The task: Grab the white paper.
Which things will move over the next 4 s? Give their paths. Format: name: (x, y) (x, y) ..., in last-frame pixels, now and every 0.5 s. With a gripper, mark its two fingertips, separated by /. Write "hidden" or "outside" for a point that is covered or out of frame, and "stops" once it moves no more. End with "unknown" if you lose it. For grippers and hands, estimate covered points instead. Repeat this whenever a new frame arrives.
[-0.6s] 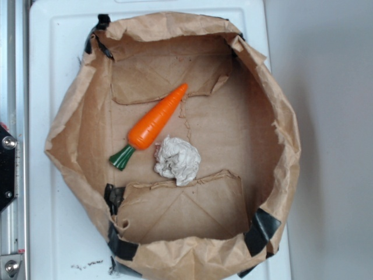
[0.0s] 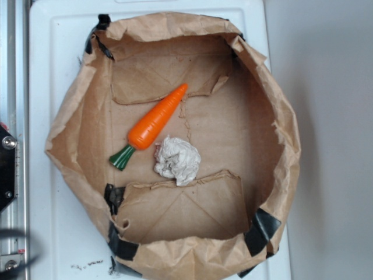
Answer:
black robot gripper: outside outside (184, 160)/(239, 175) (179, 134)/(232, 148) (180, 129)/(232, 144) (176, 133)/(225, 147) (169, 139)/(214, 152) (167, 145)/(207, 156) (173, 149)/(197, 156)

